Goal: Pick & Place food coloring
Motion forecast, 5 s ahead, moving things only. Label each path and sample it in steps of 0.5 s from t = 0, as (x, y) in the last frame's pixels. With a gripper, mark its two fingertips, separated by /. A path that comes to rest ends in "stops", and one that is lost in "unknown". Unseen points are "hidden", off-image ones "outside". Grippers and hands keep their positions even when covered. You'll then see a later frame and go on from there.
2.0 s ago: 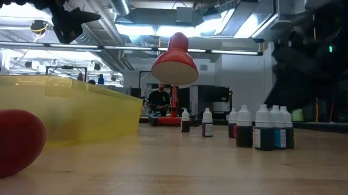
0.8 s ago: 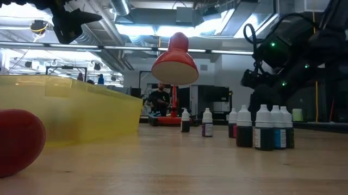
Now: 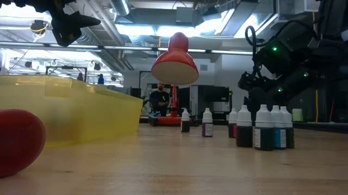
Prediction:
robot's left gripper: (100, 21)/outside (100, 21)/outside (101, 23)/outside outside outside outside outside outside outside outside outside
robot's right gripper: (235, 130)/(236, 131) (235, 131)/(236, 131) (233, 127)/(234, 128) (228, 85)/(229, 87) outside outside outside outside stops

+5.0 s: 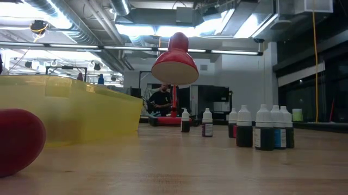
dark food coloring bottle: hidden hidden hidden (87, 1) (64, 28) (48, 71) hidden hidden hidden hidden hidden
robot's left gripper: outside outside outside outside (74, 24)/(71, 21) (54, 68)/(50, 66) (49, 111)/(45, 110) (49, 105)/(38, 103) (70, 51)/(56, 32) outside outside
robot's right gripper: outside outside outside outside outside outside outside outside outside outside (280, 29)/(285, 39)

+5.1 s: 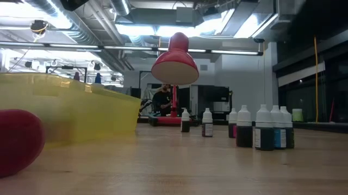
pink-label food coloring bottle: (234, 123) (234, 123) (234, 123) (234, 123) (234, 123) (233, 123) (233, 121) (229, 76) hidden hidden hidden
robot's right gripper: (288, 32)/(286, 45) (284, 87)/(270, 87) (276, 109)/(261, 110) (270, 109)/(254, 111) (250, 122)/(235, 124) (240, 131)/(225, 131) (234, 130)/(229, 131) (231, 90)/(229, 93) outside outside outside

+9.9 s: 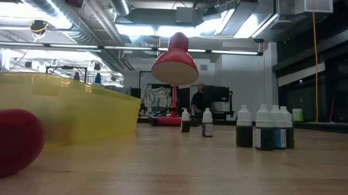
pink-label food coloring bottle: (77, 1) (43, 43) (32, 74) hidden hidden hidden hidden hidden hidden hidden hidden
rounded red object: (18, 142) (18, 142) (18, 142) (18, 142) (12, 142) (9, 141) stops
robot's left gripper: outside (49, 40)/(44, 36) (36, 70)/(32, 68) (35, 102)/(30, 100) (22, 113)/(9, 111) (27, 100)/(12, 94) (59, 32)/(45, 16) outside (97, 3)/outside outside outside
robot's right gripper: outside outside outside outside outside outside outside (221, 3)/(219, 5) (278, 34)/(267, 40) (307, 90)/(286, 94) (300, 99)/(275, 102)

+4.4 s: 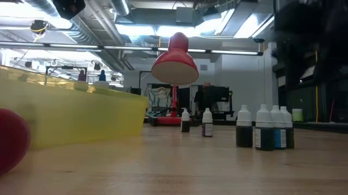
green-label food coloring bottle: (285, 128) (285, 128) (285, 128) (285, 128) (286, 128) (287, 128) (282, 89) (273, 24) hidden hidden hidden
robot's right gripper: (312, 81)/(287, 84) (300, 103)/(276, 106) (324, 112)/(285, 110) (312, 133)/(272, 126) (309, 146)/(268, 138) (295, 144)/(278, 141) (292, 125)/(280, 126) (274, 31)/(266, 36) outside outside outside

